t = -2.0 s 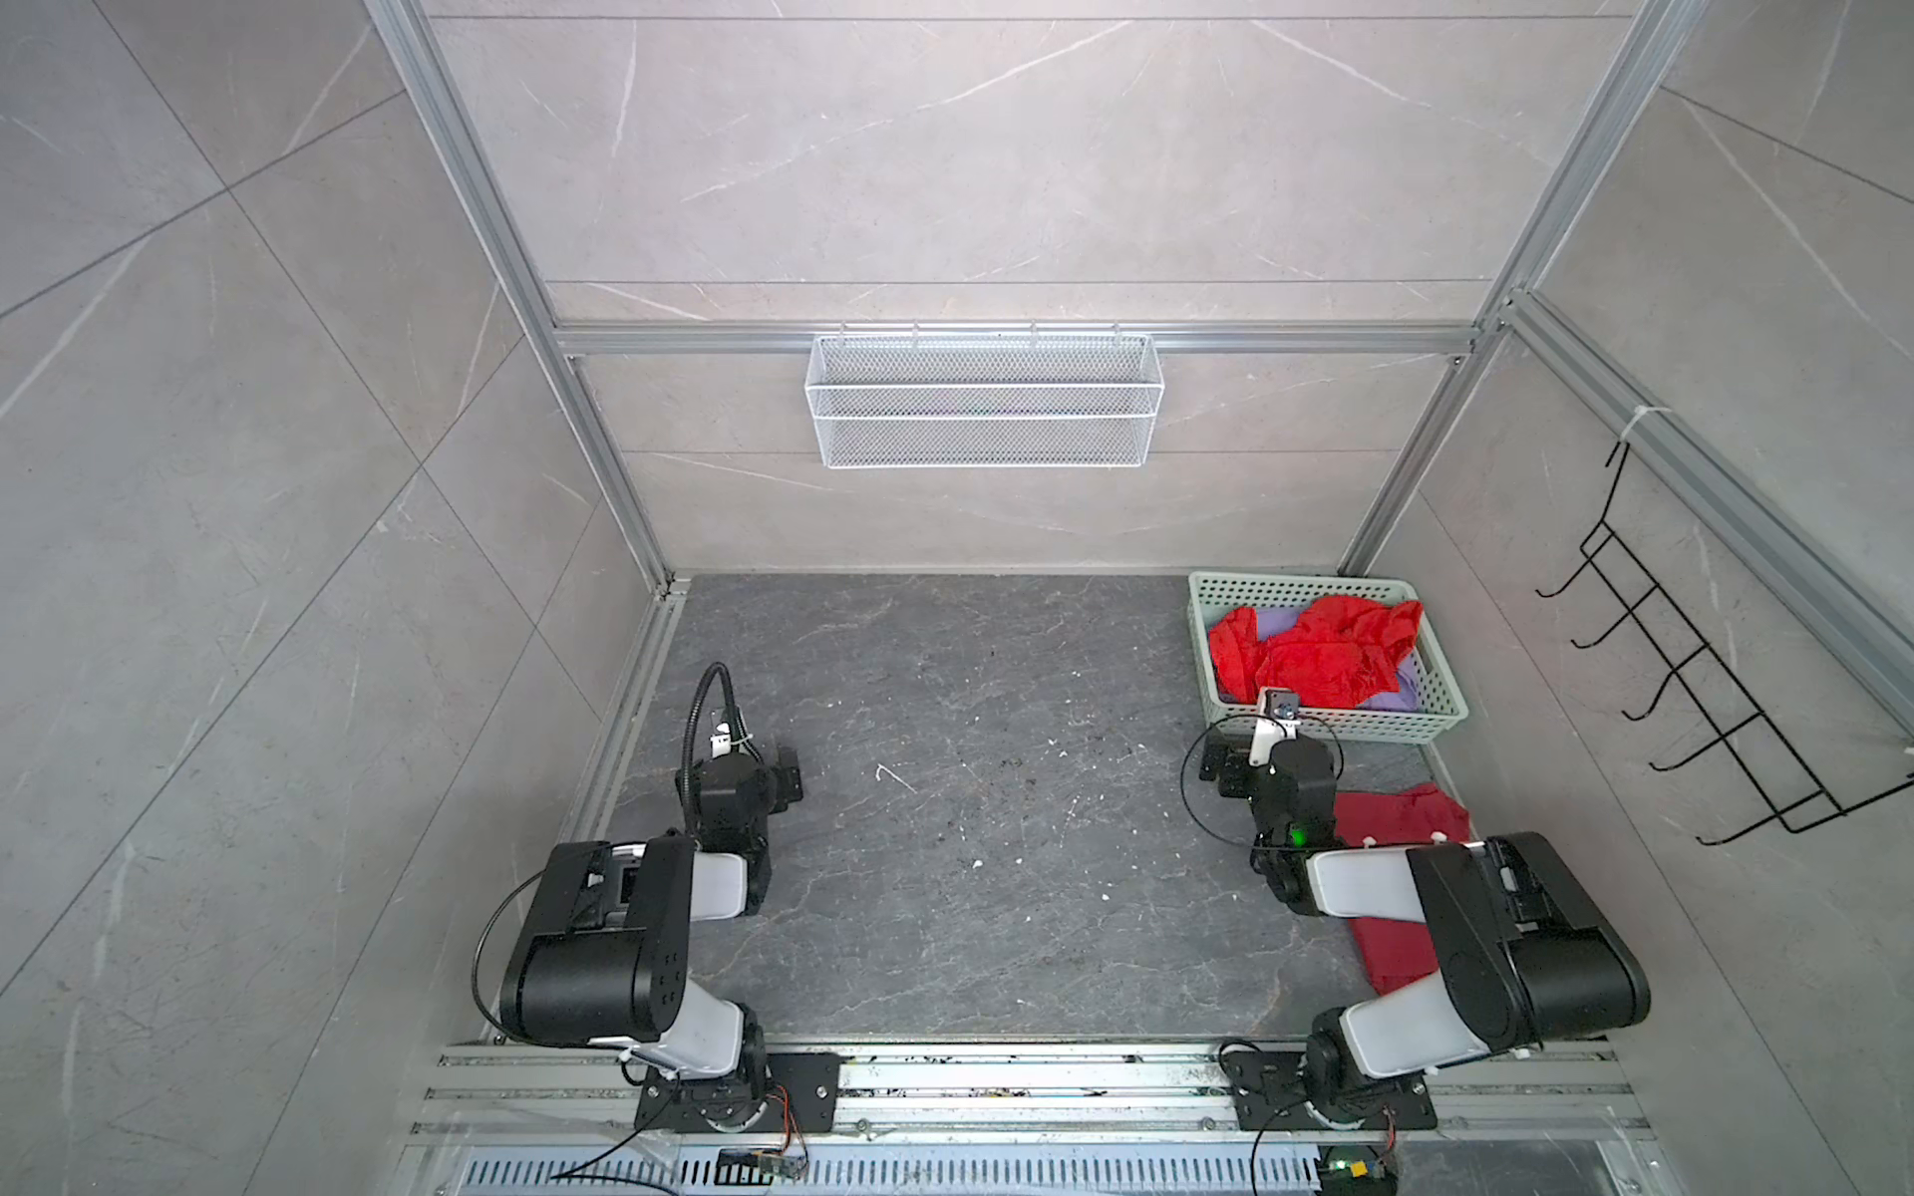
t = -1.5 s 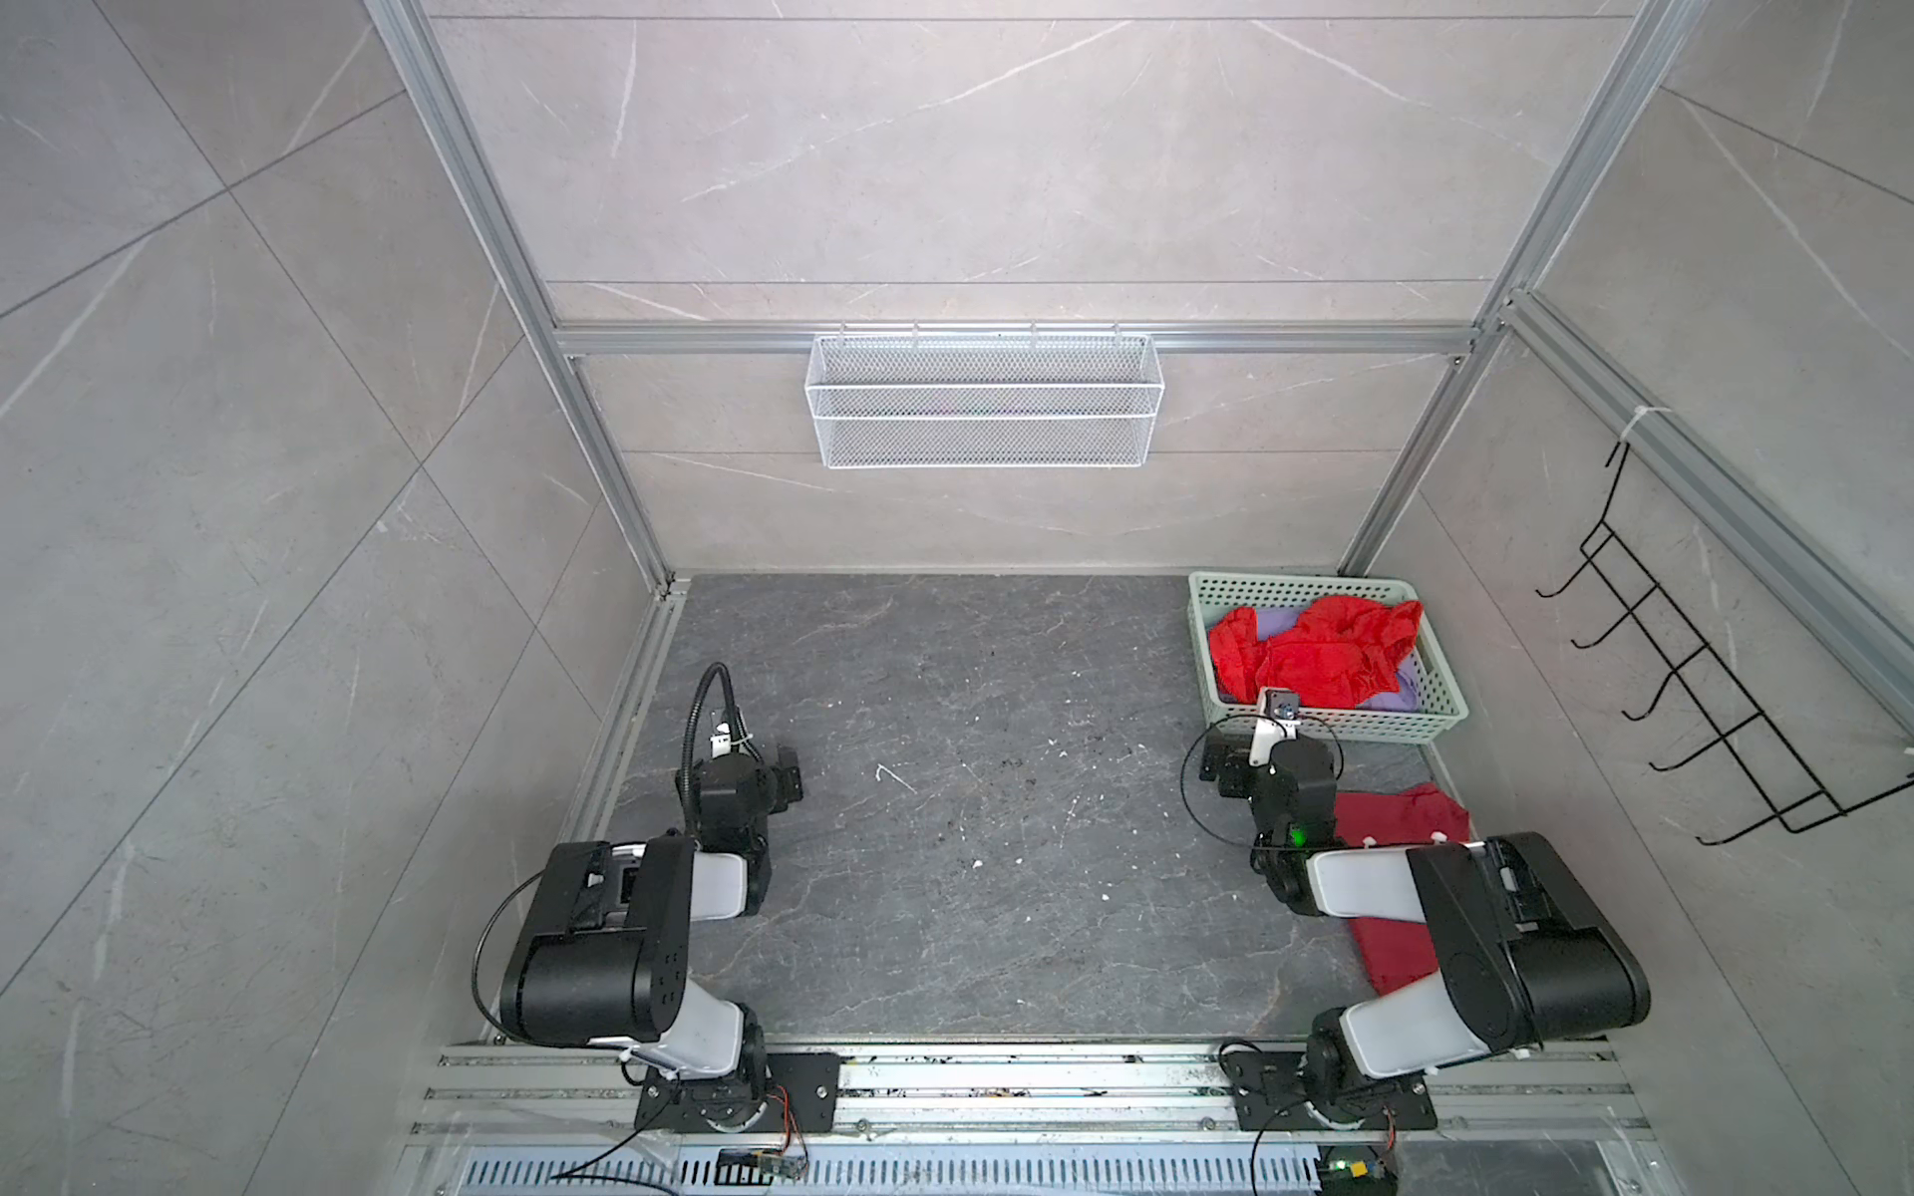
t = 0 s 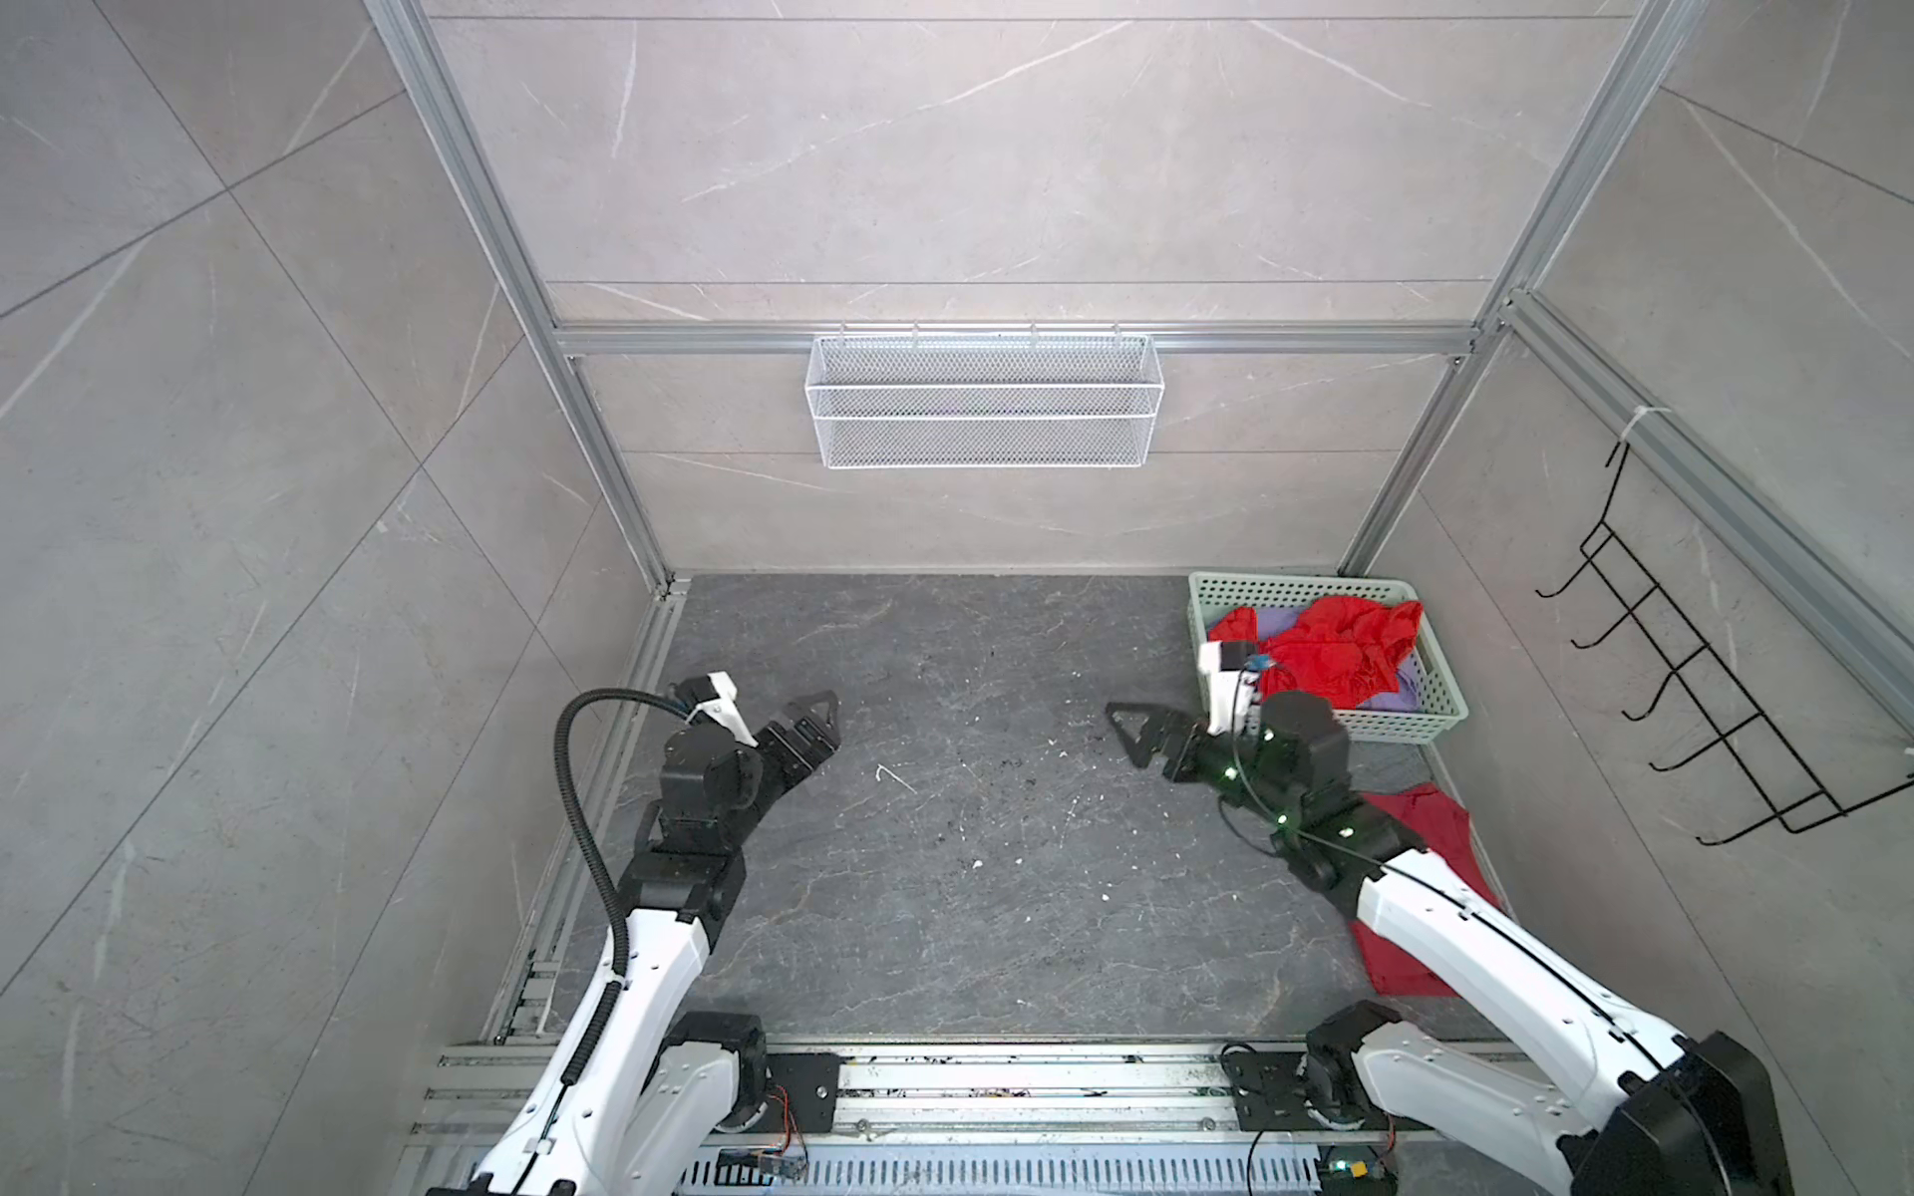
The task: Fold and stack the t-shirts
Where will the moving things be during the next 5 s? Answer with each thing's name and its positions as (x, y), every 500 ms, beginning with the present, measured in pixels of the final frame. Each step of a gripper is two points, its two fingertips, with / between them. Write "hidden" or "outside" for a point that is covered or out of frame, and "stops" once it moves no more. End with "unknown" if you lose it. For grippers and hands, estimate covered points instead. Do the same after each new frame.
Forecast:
bright red t-shirt: (1319, 652) (1319, 652) (1319, 652) (1319, 652) (1319, 652) (1319, 652) (1326, 635) (1337, 607) (1112, 581) (1049, 758) (1050, 810)
robot's left gripper: (790, 735)/(836, 698) (910, 785)/(956, 756) (920, 744)/(981, 723) (1059, 712)/(1123, 727) (1117, 745)/(1179, 768) (1122, 750)/(1183, 774) (1122, 751)/(1183, 775) (1097, 737)/(1160, 763) (906, 685)/(977, 687) (824, 716)/(904, 708) (852, 826)/(914, 819)
robot's right gripper: (1101, 713)/(1149, 720) (1015, 823)/(1064, 830) (1067, 720)/(1139, 737) (1190, 625)/(1259, 650) (1206, 641)/(1249, 666) (1216, 631)/(1254, 658) (1229, 653)/(1231, 654) (1288, 484)/(1289, 485) (1220, 308)/(1221, 308) (1168, 501)/(1180, 503) (1175, 608)/(1216, 621)

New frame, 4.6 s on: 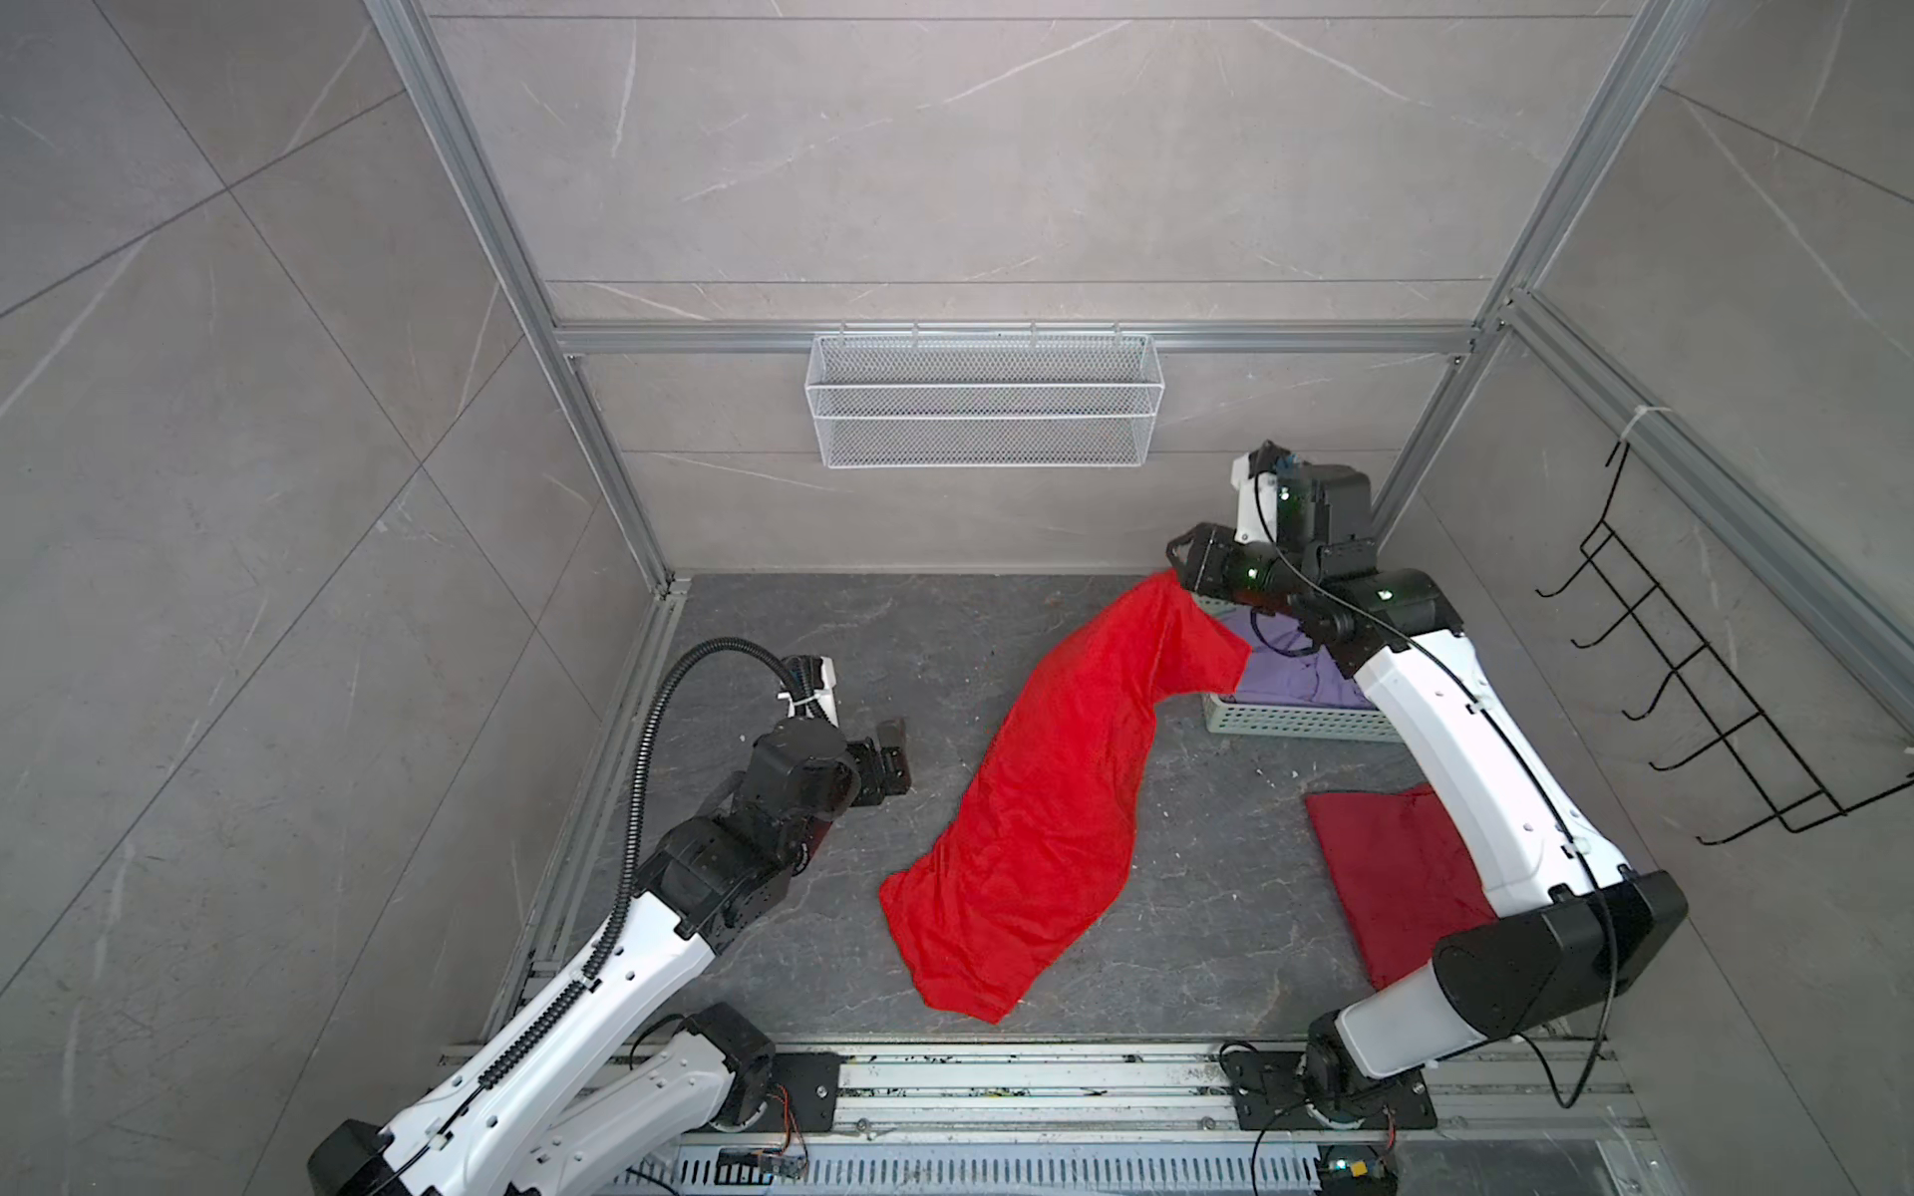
bright red t-shirt: (1047, 801) (1050, 813) (1053, 819) (1044, 789) (1065, 679) (1022, 735) (990, 770) stops
robot's left gripper: (814, 730)/(895, 720) (847, 869)/(907, 859) (878, 920)/(918, 905) (913, 866)/(914, 866) (835, 697)/(837, 696) (823, 696)/(824, 696) (821, 740)/(822, 740) (770, 759)/(818, 742) (891, 852)/(937, 840) (911, 866)/(952, 851) (929, 844)/(931, 844)
robot's right gripper: (1170, 551)/(1201, 558) (1163, 647)/(1203, 660) (1149, 782)/(1194, 802) (1138, 787)/(1140, 788) (1224, 577)/(1225, 577) (1181, 578)/(1182, 578) (1068, 653)/(1081, 657) (1092, 671)/(1123, 678) (1129, 756)/(1165, 767) (1150, 788)/(1193, 803) (1156, 791)/(1199, 807)

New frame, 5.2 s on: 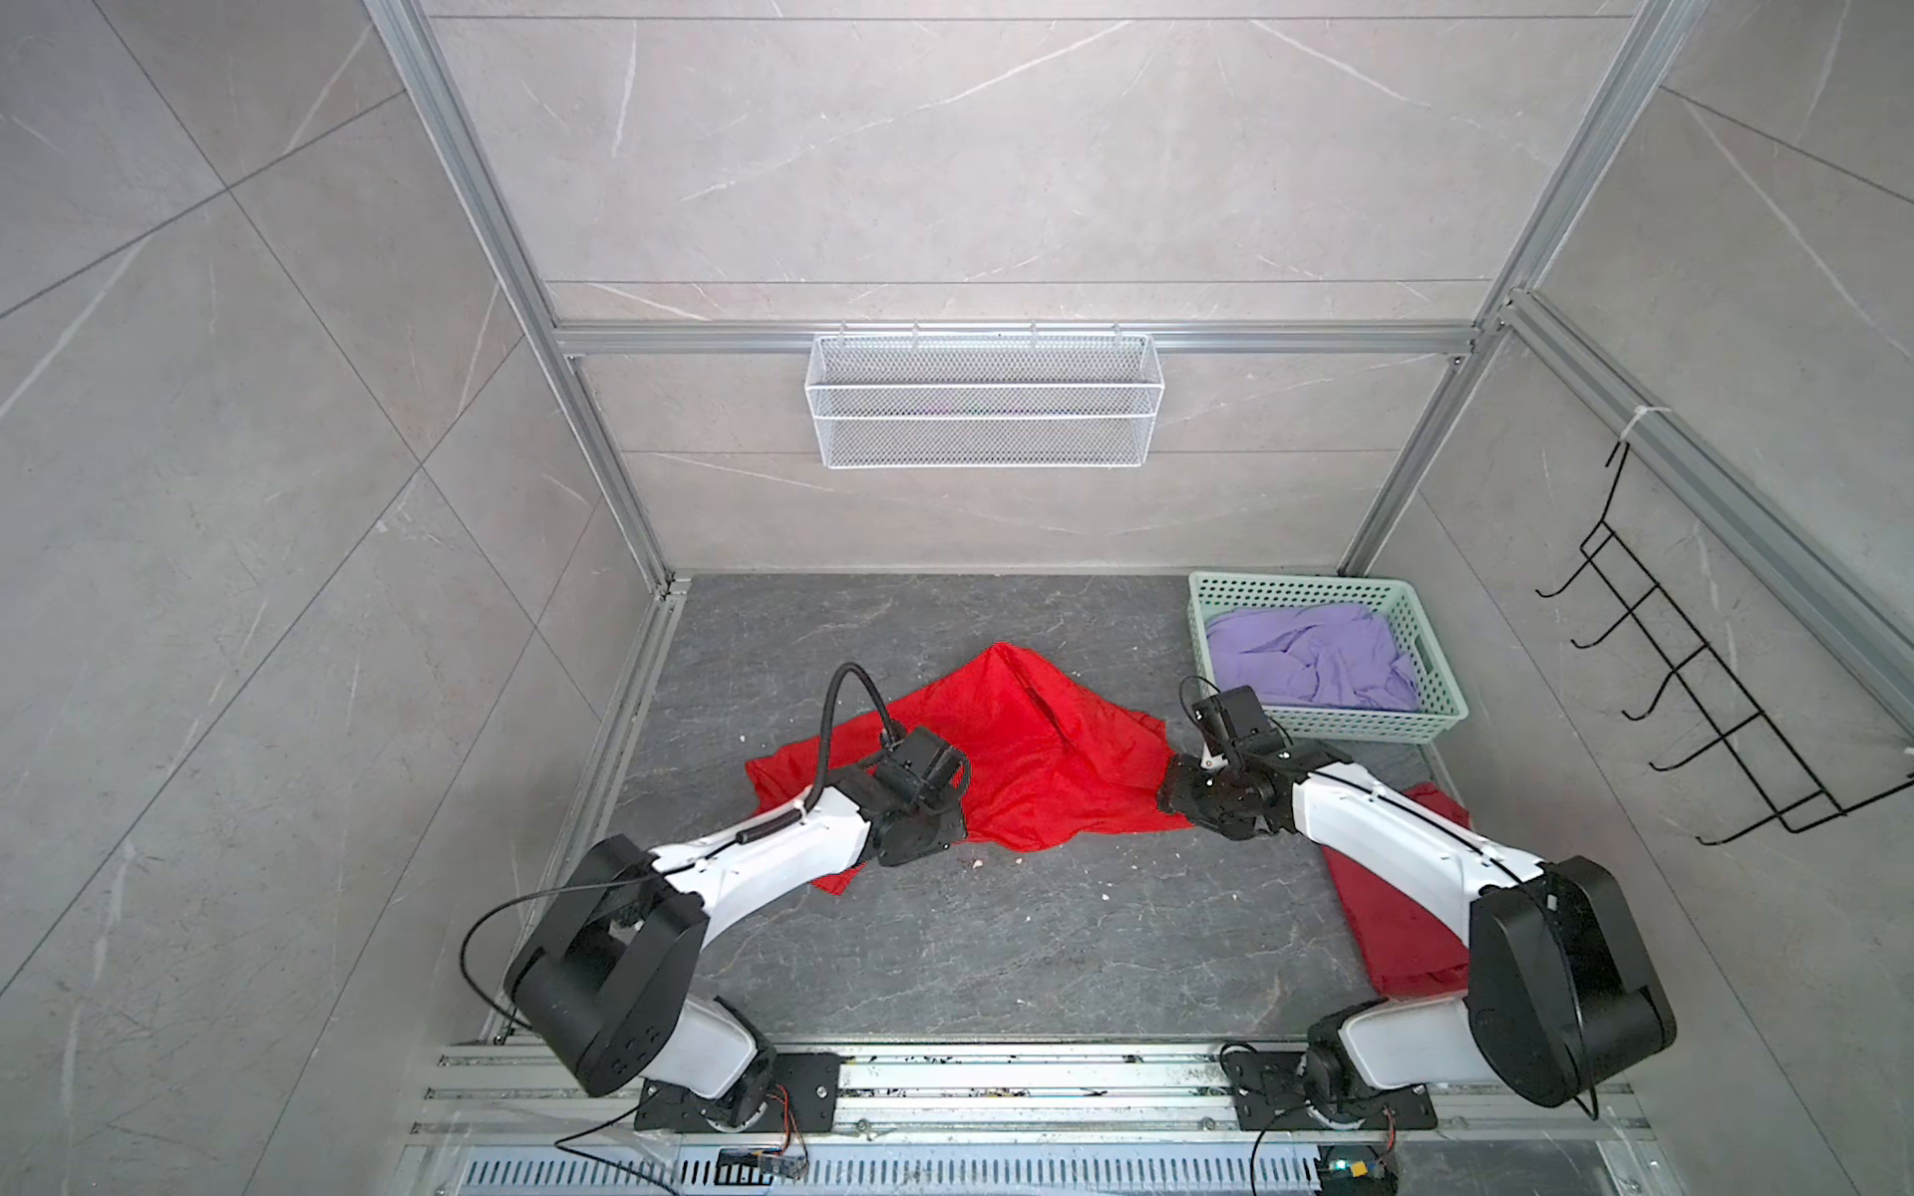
bright red t-shirt: (978, 765) (975, 759) (977, 761) (996, 777) (1031, 824) (1013, 826) (949, 806) stops
robot's left gripper: (940, 823)/(942, 823) (953, 786)/(955, 785) (951, 789)/(953, 788) (992, 800)/(993, 800) (1007, 796)/(1008, 796) (989, 749)/(991, 749) (860, 702)/(862, 694) (859, 691)/(888, 668) (974, 791)/(1014, 794) (1039, 780)/(1076, 786) (1049, 773)/(1083, 776)
robot's right gripper: (1157, 794)/(1200, 811) (1155, 806)/(1198, 827) (1166, 799)/(1176, 804) (1192, 715)/(1195, 717) (1226, 673)/(1229, 674) (1183, 652)/(1206, 658) (1172, 706)/(1208, 716) (1130, 750)/(1163, 762) (1101, 766)/(1131, 775) (1109, 776)/(1111, 777) (1113, 795)/(1114, 796)

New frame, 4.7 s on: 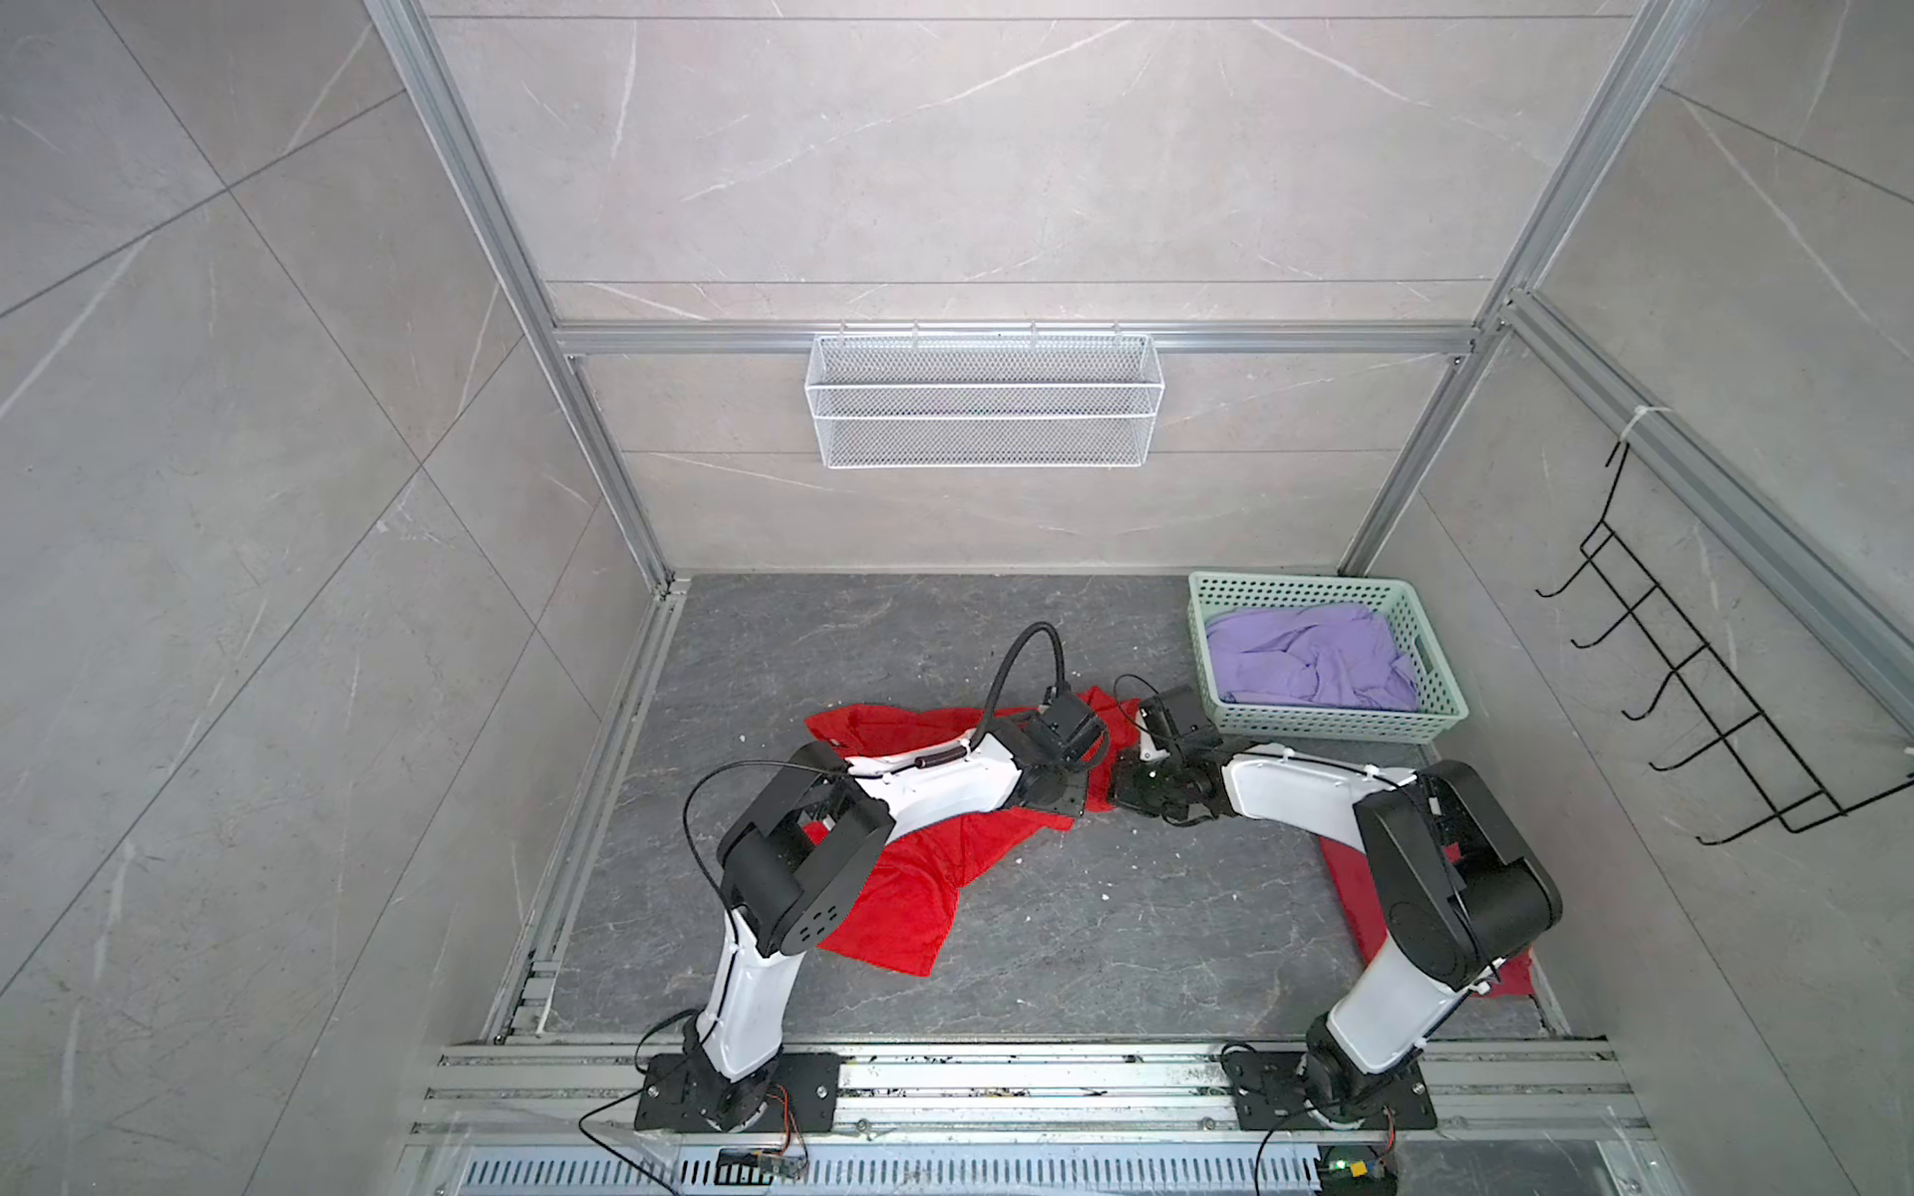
bright red t-shirt: (942, 810) (945, 810) (948, 810) (951, 810) (958, 794) (981, 797) stops
robot's left gripper: (1040, 779)/(1077, 785) (1052, 776)/(1086, 779) (1069, 768)/(1084, 769) (1059, 745)/(1060, 745) (937, 620)/(938, 620) (912, 566)/(922, 567) (846, 651)/(891, 653) (796, 820)/(853, 809) (855, 796)/(858, 796) (828, 706)/(828, 706) (803, 697)/(853, 686)
robot's right gripper: (1112, 792)/(1114, 793) (1113, 797)/(1115, 798) (1114, 797)/(1116, 797) (1120, 808)/(1122, 809) (1141, 817)/(1143, 818) (1213, 864)/(1215, 865) (1238, 875)/(1240, 876) (1225, 857)/(1228, 858) (1226, 857)/(1228, 858) (1235, 823)/(1237, 824) (1222, 828)/(1225, 829)

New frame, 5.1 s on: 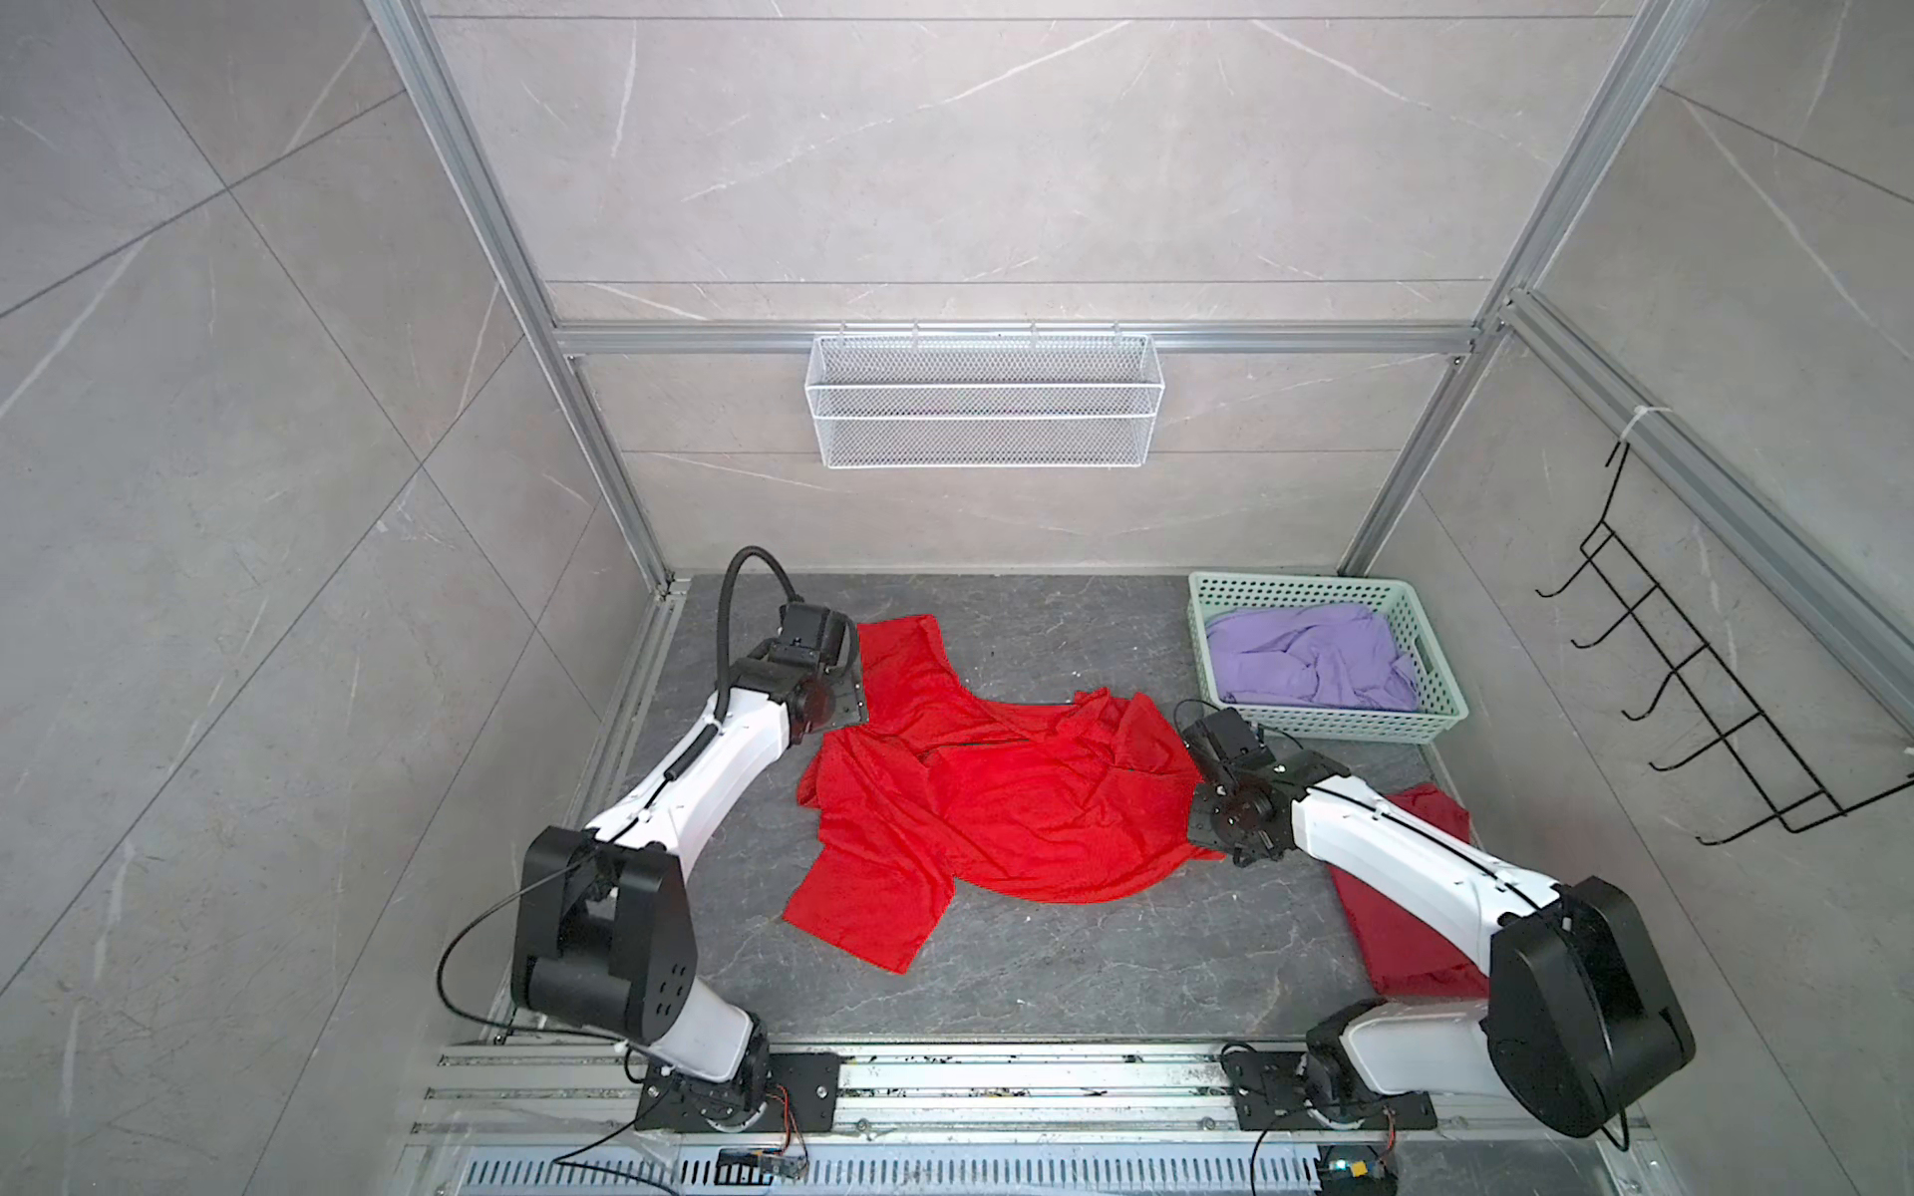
bright red t-shirt: (984, 795) (984, 795) (984, 795) (987, 792) (985, 792) (984, 792) (984, 792) (978, 768) (956, 676) (841, 682) (928, 723)
robot's left gripper: (790, 710)/(845, 695) (749, 904)/(802, 871) (784, 915)/(815, 893) (808, 886)/(809, 885) (808, 885)/(808, 884) (810, 883)/(811, 882) (814, 879)/(814, 879) (802, 803)/(803, 802) (627, 599)/(628, 598) (8, 526)/(11, 526) (483, 341)/(484, 341)
robot's right gripper: (1221, 829)/(1223, 830) (1217, 834)/(1220, 835) (1208, 830)/(1210, 831) (1123, 748)/(1149, 756) (1154, 749)/(1195, 758) (1160, 781)/(1197, 799) (1147, 784)/(1175, 800) (1186, 739)/(1187, 740) (1291, 538)/(1293, 539) (1470, 368)/(1472, 368) (1258, 358)/(1260, 359)

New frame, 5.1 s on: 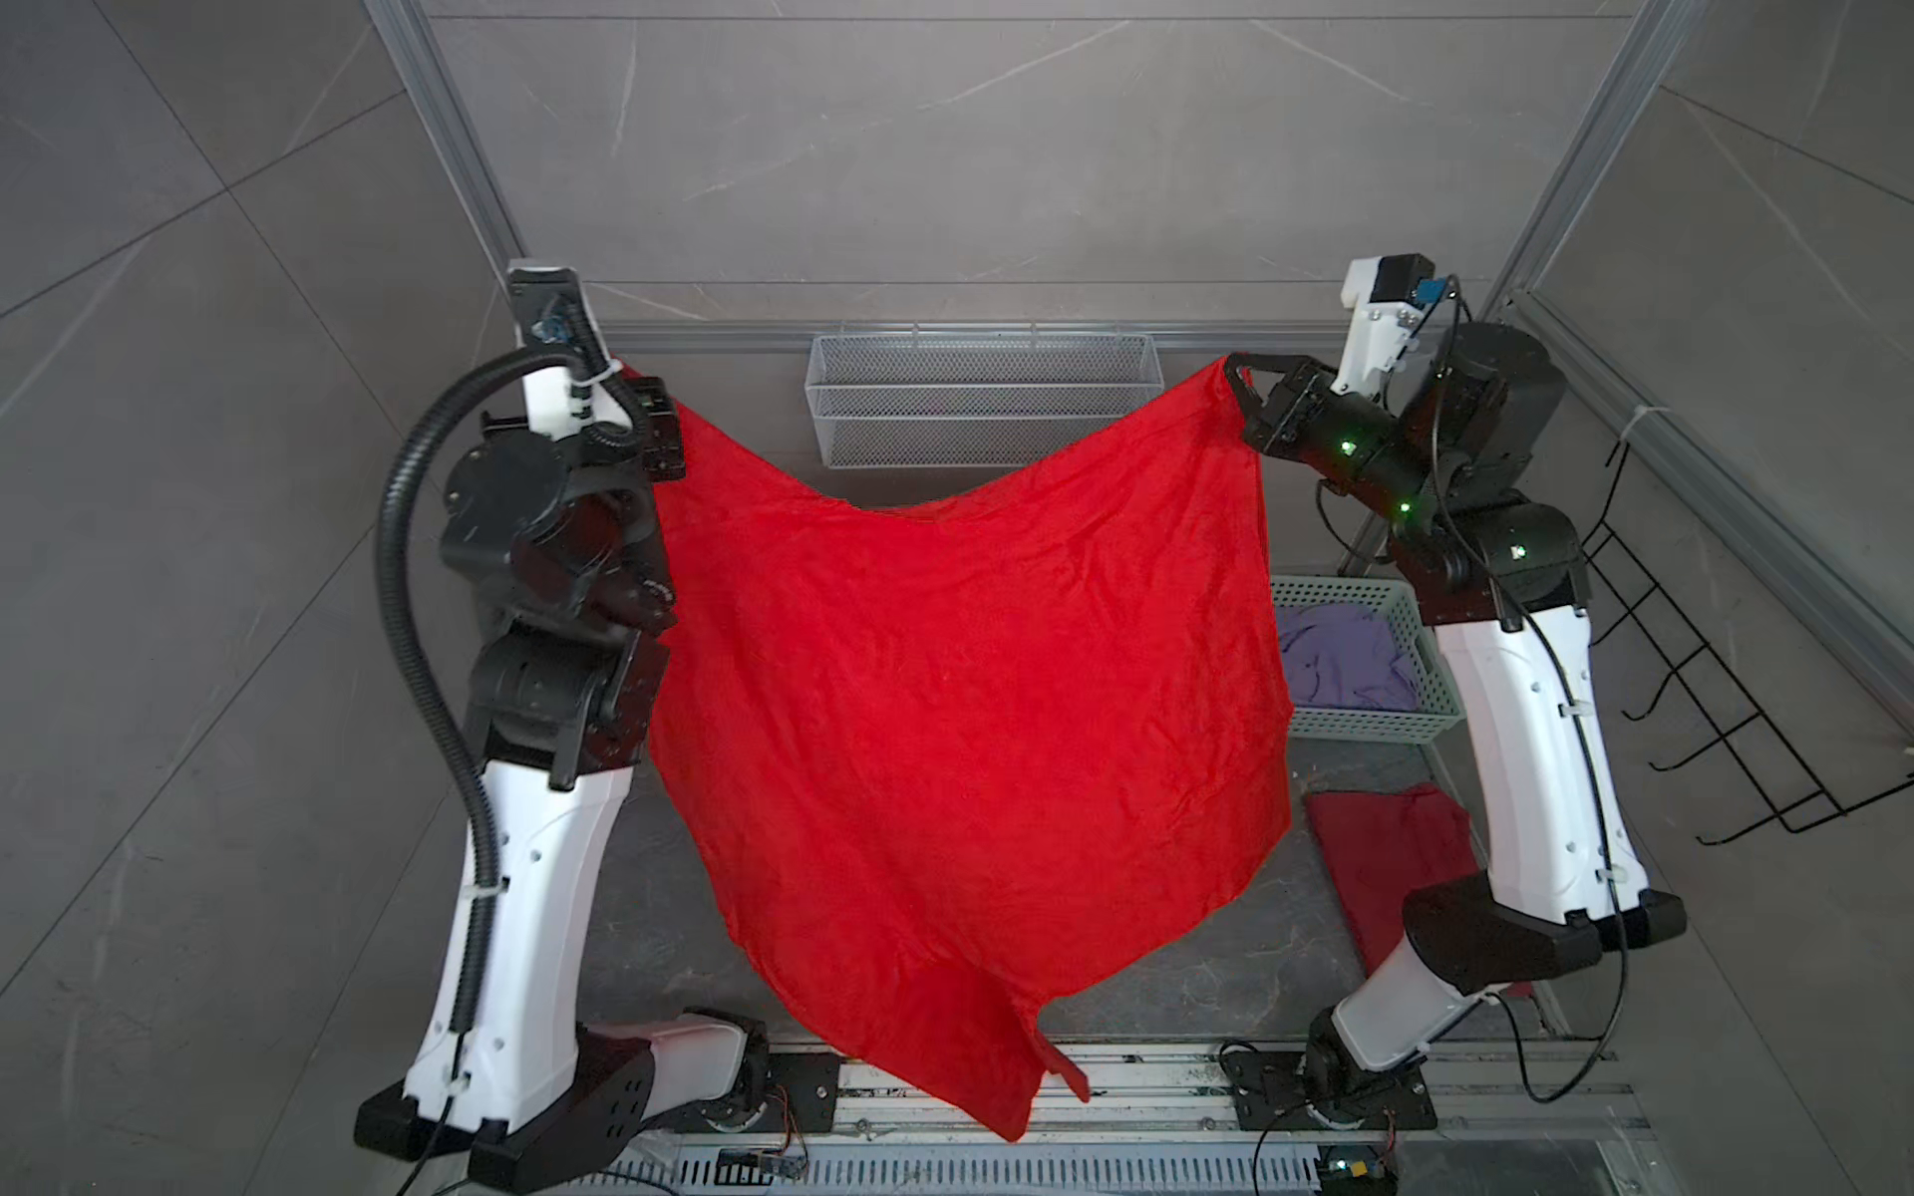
bright red t-shirt: (957, 733) (912, 528) (909, 658) (920, 730) (929, 772) (939, 813) (942, 816) (941, 804) (933, 767) (924, 739) (924, 739)
robot's left gripper: (550, 332)/(551, 332) (401, 276)/(403, 275) (594, 803)/(595, 802) (688, 907)/(688, 906) (697, 904)/(697, 903) (657, 919)/(688, 869) (748, 838)/(778, 798) (785, 813)/(814, 775) (780, 721)/(808, 689) (733, 650)/(769, 621) (753, 879)/(782, 848)
robot's right gripper: (1229, 361)/(1230, 362) (1246, 344)/(1248, 345) (1161, 713)/(1163, 714) (1153, 795)/(1155, 796) (1178, 817)/(1180, 817) (1223, 878)/(1258, 891) (1145, 788)/(1174, 801) (1104, 771)/(1128, 784) (1070, 702)/(1092, 715) (1084, 658)/(1109, 670) (1122, 724)/(1150, 738)

